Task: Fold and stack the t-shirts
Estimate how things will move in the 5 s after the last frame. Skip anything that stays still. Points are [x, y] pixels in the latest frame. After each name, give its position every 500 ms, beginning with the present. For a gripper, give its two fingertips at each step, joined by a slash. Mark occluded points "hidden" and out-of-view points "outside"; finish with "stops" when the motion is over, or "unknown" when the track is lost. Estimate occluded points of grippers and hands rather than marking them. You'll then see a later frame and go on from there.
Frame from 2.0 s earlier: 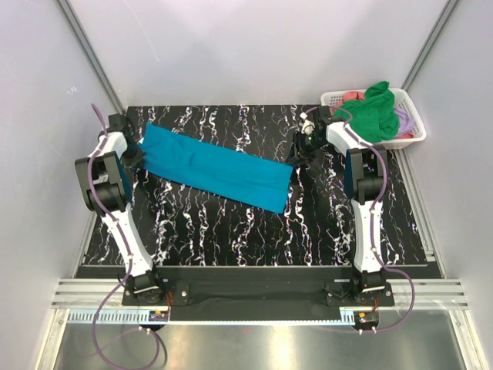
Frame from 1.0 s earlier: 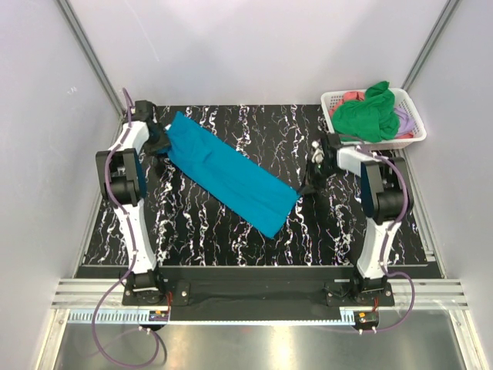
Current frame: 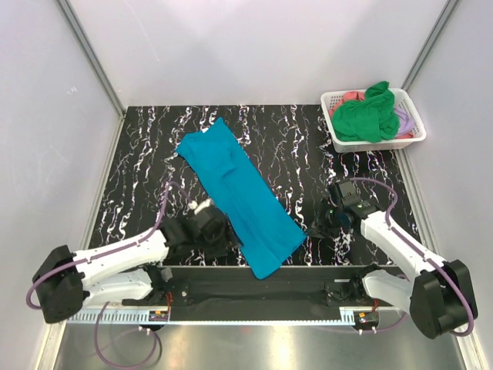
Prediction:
teal t-shirt: [241, 197] [242, 197] [243, 198] [243, 198] [243, 198] [243, 197] [243, 189] [240, 181] stops
robot's left gripper: [227, 251]/[242, 244] [252, 270]/[264, 264] [259, 276]/[268, 270] [255, 276]/[266, 269] [210, 216]/[217, 208] [189, 166]/[193, 162] [194, 160]/[198, 157] [186, 148]/[194, 142] [212, 194]/[224, 189] [236, 248]/[248, 243] [243, 255]/[254, 250]
robot's right gripper: [306, 233]/[306, 233] [307, 232]/[307, 232] [309, 236]/[309, 236] [310, 236]/[310, 236] [309, 237]/[309, 237] [307, 231]/[307, 231] [301, 223]/[301, 223] [294, 217]/[294, 217] [294, 221]/[294, 221] [294, 220]/[294, 220] [296, 224]/[296, 224]

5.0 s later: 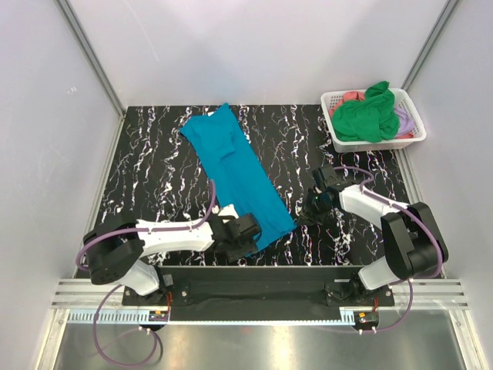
teal t-shirt: [238, 180] [238, 180] [238, 180] [238, 179] [238, 176] [237, 167] [234, 158] [232, 155] [231, 152] [231, 149] [231, 147]
robot's left gripper: [243, 255]/[254, 250] [243, 256]/[254, 250] [241, 258]/[250, 252] [249, 255]/[249, 255] [248, 245]/[248, 245] [227, 213]/[227, 213] [217, 182]/[217, 182] [210, 174]/[210, 174] [207, 168]/[207, 168] [206, 160]/[206, 160] [202, 164]/[208, 159]
robot's right gripper: [296, 223]/[296, 223] [297, 225]/[297, 225] [296, 225]/[296, 225] [297, 225]/[297, 225] [298, 210]/[298, 210] [284, 180]/[284, 180] [269, 150]/[269, 150] [256, 142]/[256, 142] [250, 142]/[250, 142] [251, 133]/[251, 133] [253, 131]/[256, 134]

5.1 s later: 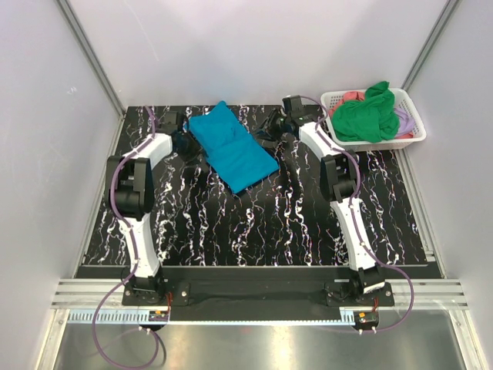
teal t-shirt: [231, 147] [231, 148] [230, 149] [230, 151] [230, 153] [232, 160] [235, 168] [236, 172] stops
robot's left gripper: [200, 162]/[207, 156] [233, 163]/[239, 159] [227, 191]/[234, 187] [205, 198]/[215, 190] [219, 200]/[228, 192] [224, 197]/[225, 197] [208, 211]/[209, 210] [202, 224]/[210, 219] [204, 221]/[211, 216] [207, 220]/[211, 217] [210, 217]/[210, 217]
robot's right gripper: [255, 133]/[258, 137] [271, 145]/[271, 145] [276, 175]/[276, 175] [269, 179]/[276, 183] [271, 168]/[279, 171] [272, 181]/[273, 181] [268, 208]/[268, 208] [266, 214]/[275, 217] [263, 214]/[270, 217] stops

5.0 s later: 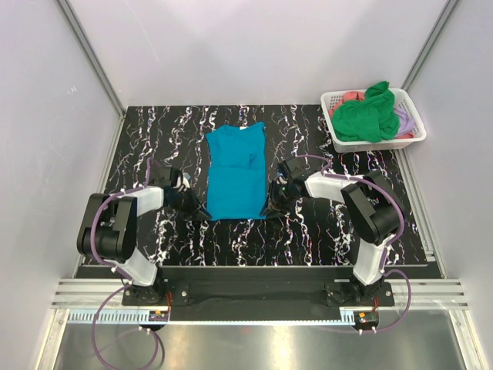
teal t-shirt: [236, 172] [238, 172] [237, 158] [237, 153] [239, 148] [238, 145] stops
robot's left gripper: [210, 217]/[210, 217] [210, 215]/[210, 215] [208, 180]/[208, 180] [208, 152]/[208, 152] [212, 132]/[212, 132] [212, 126]/[212, 126] [203, 125]/[208, 118] [214, 127]/[219, 122] [214, 136]/[219, 131] [212, 127]/[218, 123] [203, 160]/[209, 157]
robot's right gripper: [261, 215]/[266, 217] [268, 216]/[268, 216] [266, 186]/[266, 186] [266, 151]/[266, 151] [266, 131]/[266, 131] [259, 127]/[259, 127] [261, 115]/[265, 118] [259, 125]/[260, 126] [254, 129]/[257, 132] [260, 127]/[264, 132] [274, 116]/[279, 120]

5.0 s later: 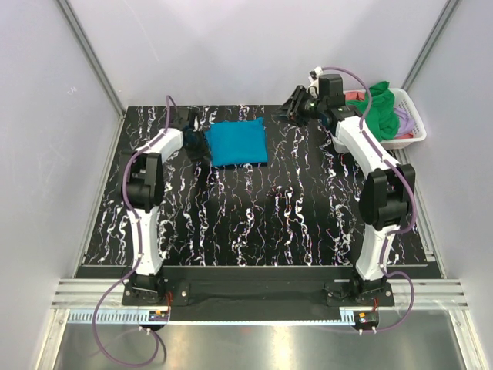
teal t-shirt: [237, 143] [238, 143] [230, 142] [197, 141] [165, 140] [159, 140] [159, 140] [159, 138] stops
robot's left gripper: [204, 160]/[210, 157] [217, 124]/[225, 122] [222, 151]/[229, 150] [185, 148]/[192, 145] [146, 149]/[154, 146] [131, 142]/[140, 139] [161, 164]/[164, 162] [157, 158]/[159, 156] [155, 158]/[158, 155] [177, 144]/[197, 136] [204, 162]/[224, 159]
robot's right gripper: [274, 115]/[278, 119] [279, 131]/[285, 135] [279, 128]/[287, 133] [279, 129]/[287, 133] [279, 131]/[287, 135] [279, 133]/[287, 137] [279, 130]/[286, 134] [279, 131]/[286, 136] [280, 132]/[288, 137] [290, 135]/[310, 146] [301, 143]/[322, 154]

